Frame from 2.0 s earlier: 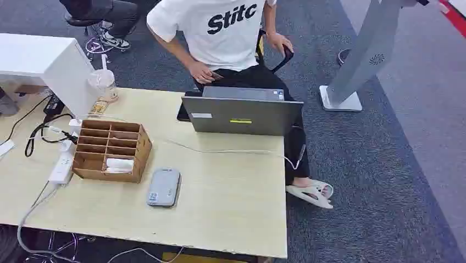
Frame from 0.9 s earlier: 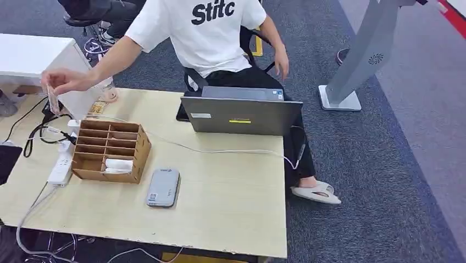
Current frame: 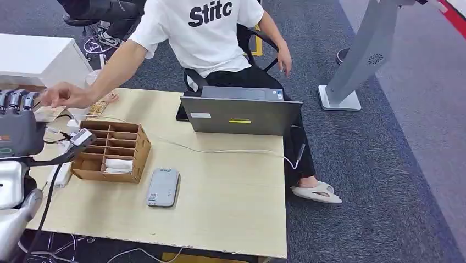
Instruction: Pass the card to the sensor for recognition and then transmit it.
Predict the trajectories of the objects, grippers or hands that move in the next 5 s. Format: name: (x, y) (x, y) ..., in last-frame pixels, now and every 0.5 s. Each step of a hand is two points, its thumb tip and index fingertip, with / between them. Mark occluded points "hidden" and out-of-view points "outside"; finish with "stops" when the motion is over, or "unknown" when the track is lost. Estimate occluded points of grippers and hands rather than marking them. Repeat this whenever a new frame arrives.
beige printed card: (47, 114) (54, 111) hidden hidden hidden hidden hidden (145, 163) (120, 133) (118, 119) (149, 109)
five-fingered robot hand: (42, 122)/(35, 94) (52, 118)/(53, 107) (88, 122)/(92, 113) (151, 150)/(158, 142) (159, 167)/(165, 161) (157, 173)/(163, 166) (153, 174)/(159, 167) (143, 169)/(148, 161) (115, 136)/(118, 128) (103, 128)/(103, 113) (109, 129)/(104, 100)
human hand on the left: (53, 105)/(40, 102) (63, 105)/(52, 102) (151, 88)/(145, 89) (154, 94)/(146, 98) (157, 97)/(149, 100) (157, 97)/(150, 100) (158, 97)/(150, 100) (158, 96)/(151, 100) (140, 104)/(128, 107) (123, 114)/(107, 116) (150, 107)/(140, 110)
human hand on the right: (281, 70)/(287, 76) (281, 69)/(286, 75) (281, 66)/(285, 70) (258, 1)/(261, 0) outside outside outside (249, 6)/(250, 20) (267, 71)/(272, 84) outside outside

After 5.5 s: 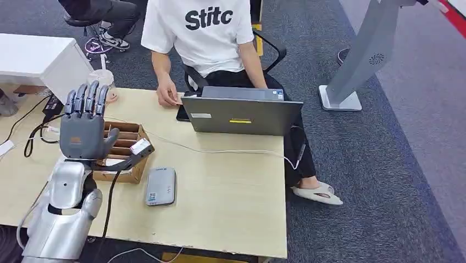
five-fingered robot hand: (116, 131)/(105, 87) (154, 158)/(156, 113) (153, 171)/(158, 126) (134, 182)/(140, 136) (127, 185)/(135, 140) (119, 185)/(123, 142) (104, 188)/(106, 145) (102, 185)/(104, 154) (104, 182)/(106, 164) (102, 179)/(105, 168) (100, 176)/(103, 166)
human hand on the left: (177, 100)/(173, 105) (178, 100)/(174, 107) (165, 105)/(157, 113) (174, 148)/(166, 159) (142, 128)/(129, 134) (137, 122)/(122, 126) stops

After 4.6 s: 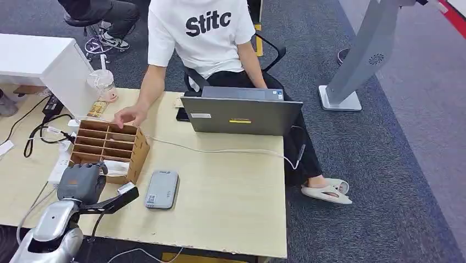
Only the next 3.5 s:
beige printed card: hidden hidden hidden (67, 143) (28, 111) (16, 85) (117, 88) (178, 100)
five-fingered robot hand: (102, 178)/(105, 169) (99, 175)/(103, 166) (84, 161)/(87, 151) (62, 144)/(65, 133) (21, 117)/(21, 102) (12, 92)/(7, 75) (44, 109)/(10, 76) outside
human hand on the left: (135, 124)/(120, 127) (135, 124)/(120, 127) (133, 123)/(118, 126) (114, 122)/(102, 127) (37, 113)/(40, 126) (17, 82)/(21, 94) (117, 89)/(117, 96) (178, 98)/(173, 104)

